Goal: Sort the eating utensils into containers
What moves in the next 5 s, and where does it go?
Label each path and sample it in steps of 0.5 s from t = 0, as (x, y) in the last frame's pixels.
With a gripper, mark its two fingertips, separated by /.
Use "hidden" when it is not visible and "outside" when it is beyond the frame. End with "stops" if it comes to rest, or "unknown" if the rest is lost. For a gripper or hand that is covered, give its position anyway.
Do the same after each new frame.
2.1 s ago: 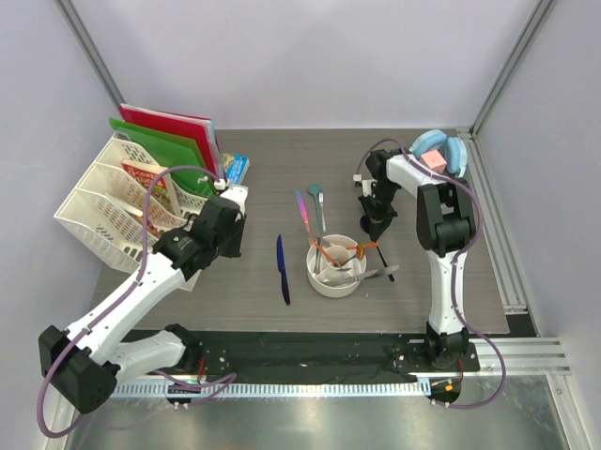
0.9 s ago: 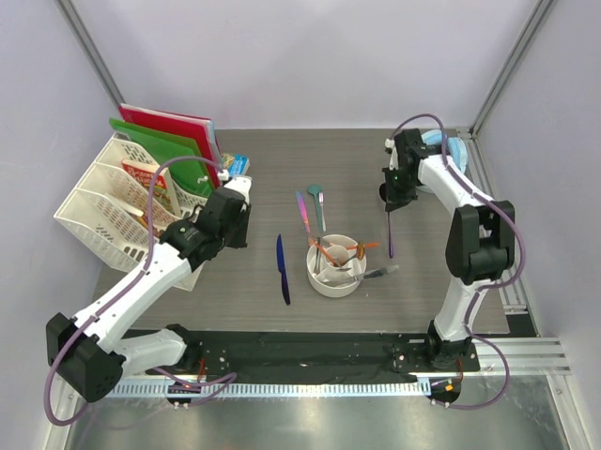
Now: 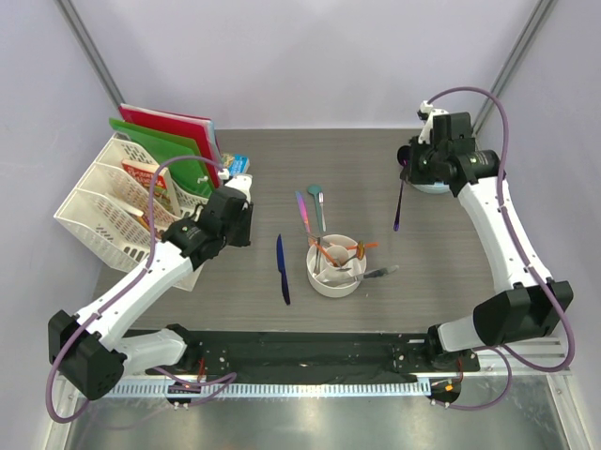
dark purple spoon: (401, 186) (382, 180) (364, 187) (350, 207) (342, 221) (340, 227) (341, 232) (341, 235) (342, 238) (338, 236) (333, 234)
silver knife: (364, 276) (364, 276) (364, 276) (364, 276) (364, 276) (364, 273) (366, 272) (359, 281) (352, 285) (356, 281) (362, 276)
robot's right gripper: (403, 175)/(403, 175) (393, 145)/(393, 145) (366, 176)/(366, 176) (351, 198)/(351, 198) (343, 211)/(343, 211) (341, 218)/(341, 218) (342, 227)/(342, 227) (340, 230)/(344, 229) (341, 230)/(347, 228) (339, 223)/(345, 221) (344, 224)/(349, 222)

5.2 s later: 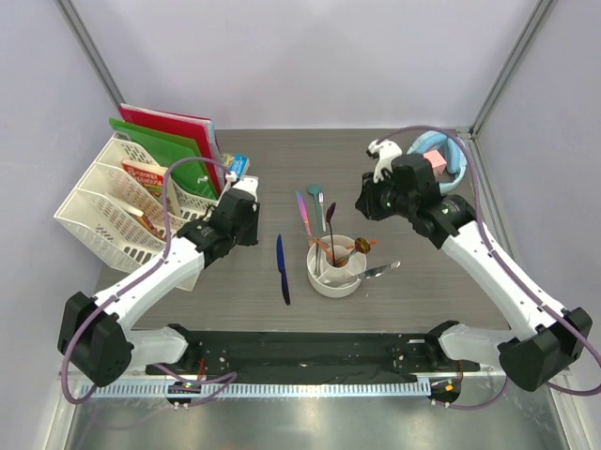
dark purple spoon: (332, 233) (332, 233) (332, 233) (332, 233) (337, 239) (347, 240) stops
robot's left gripper: (248, 230)/(255, 231) (252, 219)/(260, 221) (314, 194)/(319, 194) (330, 210)/(332, 211) (341, 223)/(343, 224) (334, 219)/(338, 221) (312, 210)/(317, 211) (279, 187)/(286, 188) (285, 215)/(293, 215) (308, 196)/(315, 196) (316, 198)/(323, 197)
robot's right gripper: (357, 204)/(362, 202) (343, 167)/(346, 167) (374, 169)/(378, 169) (382, 181)/(385, 181) (383, 183)/(387, 183) (383, 187)/(387, 187) (382, 186)/(388, 187) (393, 204)/(402, 207) (392, 207)/(401, 210) (388, 202)/(397, 205) (393, 205)/(401, 209)

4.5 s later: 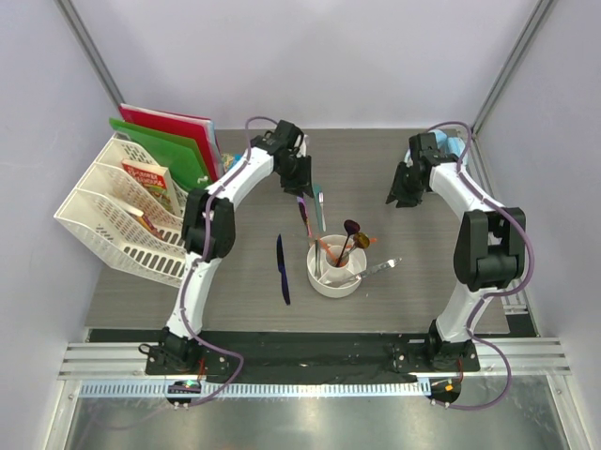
teal spoon: (317, 209) (318, 209) (317, 211) (315, 213) (311, 215) (303, 217) (290, 218) stops
small silver fork: (322, 212) (322, 212) (321, 214) (320, 217) (316, 221) (310, 224) (302, 225) (301, 236) stops
iridescent pink fork: (305, 220) (305, 220) (306, 222) (306, 224) (302, 226) (296, 227) (287, 229) stops
robot's left gripper: (306, 197)/(313, 196) (315, 199)/(322, 198) (320, 196)/(324, 196) (319, 201)/(320, 201) (313, 208)/(314, 208) (303, 212)/(306, 213) (291, 213)/(293, 213) (293, 208)/(297, 208) (296, 209)/(302, 210) (300, 236)/(305, 236) (304, 231)/(307, 231)
robot's right gripper: (388, 202)/(397, 206) (392, 205)/(400, 209) (403, 207)/(411, 211) (402, 208)/(409, 213) (400, 206)/(407, 211) (398, 204)/(405, 209) (397, 202)/(404, 207) stops

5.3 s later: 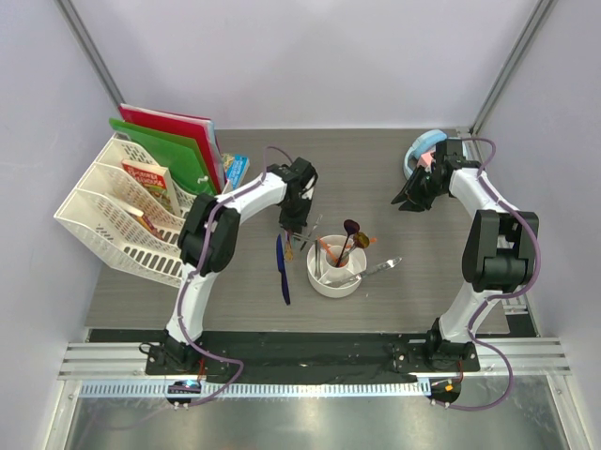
robot's left gripper: (301, 239)/(301, 239) (301, 236)/(301, 236) (309, 228)/(314, 229) (315, 231)/(320, 232) (324, 227)/(328, 228) (311, 224)/(311, 224) (303, 223)/(309, 225) (318, 233)/(324, 236) (322, 234)/(329, 238) (321, 234)/(328, 238) (315, 234)/(315, 234)

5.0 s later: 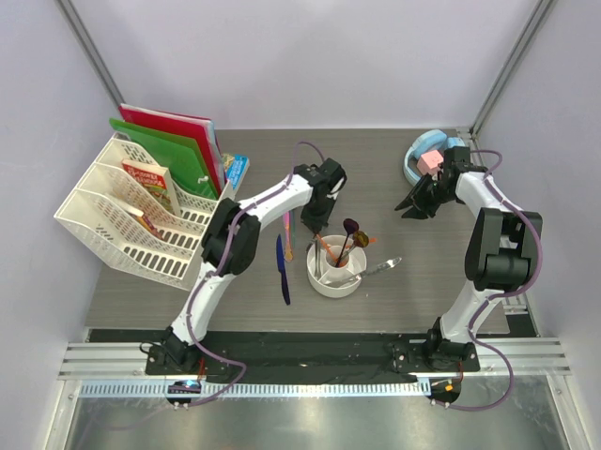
dark purple spoon: (346, 240) (346, 240) (346, 240) (346, 240) (346, 240) (346, 240) (346, 240) (346, 240) (345, 240) (341, 240) (332, 239)
small silver fork: (316, 234) (304, 235) (294, 235) (288, 231) (279, 224) (270, 217) (293, 226) (306, 232) (313, 249) (317, 265) (317, 266)
silver knife: (365, 272) (365, 272) (365, 272) (365, 272) (365, 272) (365, 272) (365, 272) (365, 272) (365, 271) (369, 262) (368, 258)
robot's left gripper: (316, 234)/(316, 234) (307, 233)/(307, 233) (294, 233)/(294, 233) (295, 235)/(295, 235) (300, 229)/(300, 229) (291, 207)/(291, 207) (293, 211)/(293, 211) (309, 225)/(309, 225) (320, 235)/(320, 235) (322, 254)/(322, 254) (318, 253)/(318, 253)
robot's right gripper: (397, 209)/(403, 215) (397, 209)/(403, 215) (397, 208)/(403, 214) (397, 210)/(402, 217) (396, 212)/(402, 219) (396, 212)/(401, 218) (395, 216)/(399, 222) (394, 224)/(399, 229) (393, 226)/(398, 232) (391, 228)/(397, 234) (390, 232)/(395, 237)

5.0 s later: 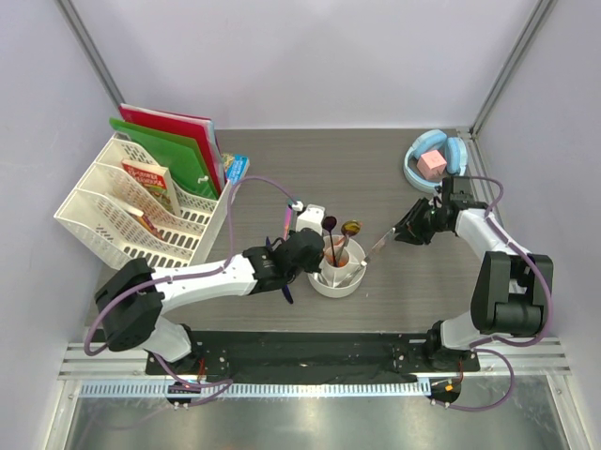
teal spoon: (291, 221) (291, 221) hidden (291, 221) (291, 221) (292, 221) (292, 219) (287, 215) (296, 205) (327, 227) (342, 234)
robot's left gripper: (318, 253)/(318, 253) (315, 252)/(315, 252) (303, 243)/(312, 245) (277, 197)/(289, 197) (287, 214)/(296, 216) (290, 210)/(299, 212) (298, 213)/(298, 213) (293, 205)/(293, 205) (283, 176)/(283, 176) (335, 218)/(335, 218) (349, 226)/(349, 226)
robot's right gripper: (390, 232)/(395, 237) (380, 247)/(384, 252) (378, 245)/(382, 249) (379, 243)/(384, 248) (380, 239)/(384, 244) (379, 238)/(383, 244) (380, 238)/(384, 243) (380, 238)/(384, 244) (380, 237)/(385, 243) (381, 238)/(385, 243) (381, 246)/(386, 251)

